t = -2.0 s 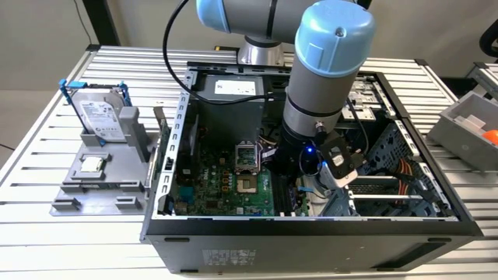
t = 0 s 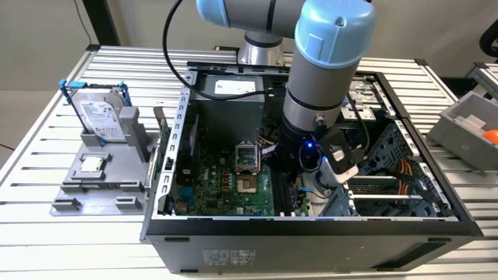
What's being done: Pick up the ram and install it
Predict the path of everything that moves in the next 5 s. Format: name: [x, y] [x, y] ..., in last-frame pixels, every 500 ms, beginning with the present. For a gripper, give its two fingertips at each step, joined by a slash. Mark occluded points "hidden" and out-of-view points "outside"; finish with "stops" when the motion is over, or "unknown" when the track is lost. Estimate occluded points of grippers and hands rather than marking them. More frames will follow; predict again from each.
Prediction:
gripper: [290, 180]/[290, 180] [290, 180]/[290, 180] [290, 180]/[290, 180] [290, 180]/[290, 180] [289, 181]/[289, 181] [289, 181]/[289, 181] [289, 181]/[289, 181] [312, 178]/[269, 178] [312, 176]/[269, 176] [316, 170]/[271, 170] [296, 173]/[289, 173]

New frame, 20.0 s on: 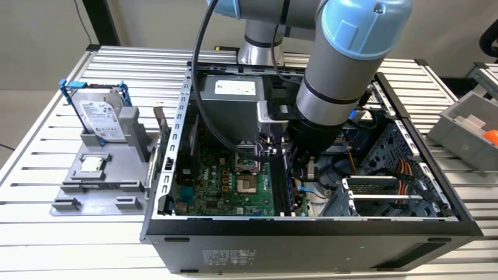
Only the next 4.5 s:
gripper: [292, 174]/[292, 174] [292, 174]/[292, 174] [291, 175]/[291, 175] [291, 176]/[291, 176] [290, 179]/[290, 179] [290, 177]/[290, 177] [293, 170]/[293, 170] [295, 163]/[295, 163] [298, 156]/[298, 156] [301, 148]/[301, 148]

